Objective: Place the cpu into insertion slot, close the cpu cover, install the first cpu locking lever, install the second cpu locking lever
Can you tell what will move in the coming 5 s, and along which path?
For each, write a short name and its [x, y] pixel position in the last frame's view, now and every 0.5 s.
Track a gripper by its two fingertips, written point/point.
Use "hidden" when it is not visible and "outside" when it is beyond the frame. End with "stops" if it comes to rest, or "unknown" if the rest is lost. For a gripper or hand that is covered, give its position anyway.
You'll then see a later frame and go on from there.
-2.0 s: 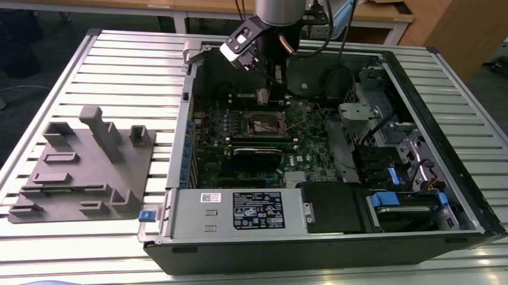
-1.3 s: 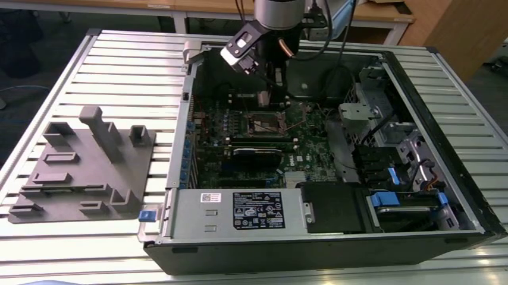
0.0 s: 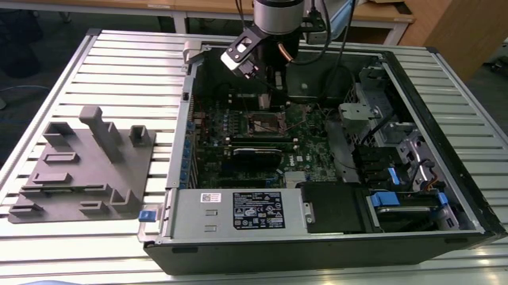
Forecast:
silver square CPU: [271, 101] [270, 103] [270, 105] [270, 107] [270, 109] [269, 111] [269, 112] [268, 114] [268, 115] stops
gripper: [275, 111]/[273, 96] [275, 112]/[273, 97] [274, 115]/[272, 100] [274, 117]/[272, 102] [273, 119]/[271, 104] [273, 121]/[271, 106] [272, 123]/[271, 108] [272, 124]/[270, 109] stops

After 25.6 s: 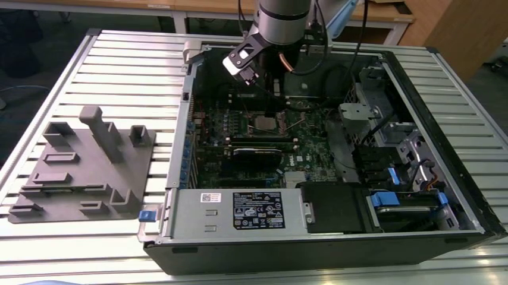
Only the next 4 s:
gripper: [270, 117]/[269, 99] [270, 116]/[269, 101] [270, 113]/[269, 104] [269, 109]/[269, 108] stops

